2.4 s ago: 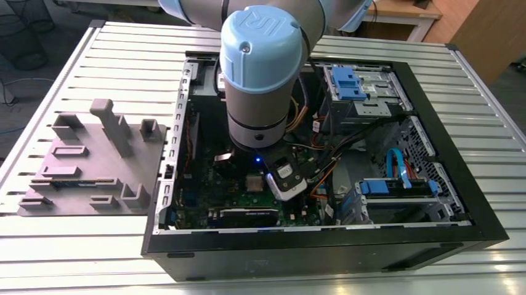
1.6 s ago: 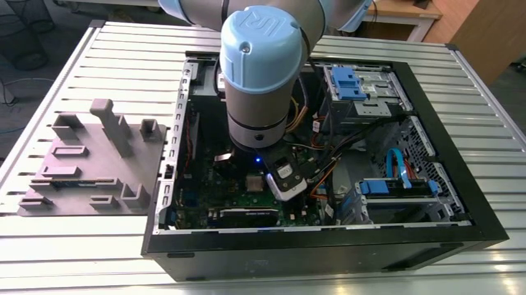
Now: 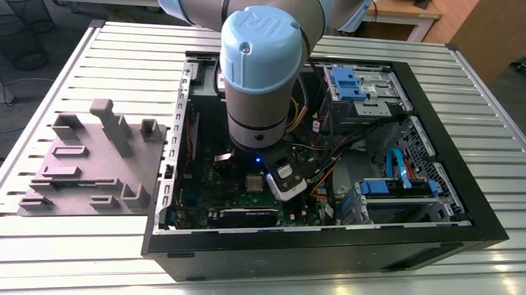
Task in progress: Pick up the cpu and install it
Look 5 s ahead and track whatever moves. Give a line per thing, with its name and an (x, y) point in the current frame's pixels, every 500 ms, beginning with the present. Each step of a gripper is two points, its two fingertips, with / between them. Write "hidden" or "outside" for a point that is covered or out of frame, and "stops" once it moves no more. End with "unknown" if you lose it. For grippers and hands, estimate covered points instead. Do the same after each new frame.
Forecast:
gripper: (269, 187)/(249, 188) (271, 186)/(247, 188) (272, 186)/(246, 188) (272, 185)/(246, 186) (273, 183)/(246, 185) (273, 183)/(246, 184) (270, 183)/(249, 184) (264, 184)/(254, 184) (260, 184)/(259, 184) stops

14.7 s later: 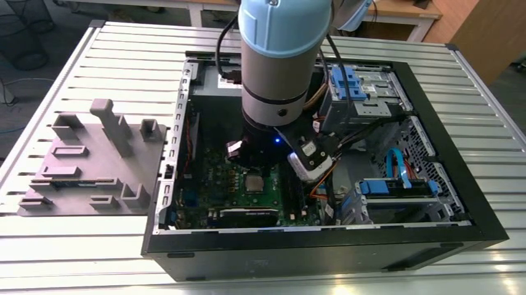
gripper: (269, 175)/(268, 175) (268, 175)/(267, 175) (267, 175)/(267, 175) (267, 175)/(266, 175) (266, 175)/(266, 175) (267, 174)/(266, 174) (269, 172)/(268, 173) (272, 171)/(272, 172) (277, 169)/(276, 169) (278, 164)/(278, 165) (279, 161)/(279, 161)

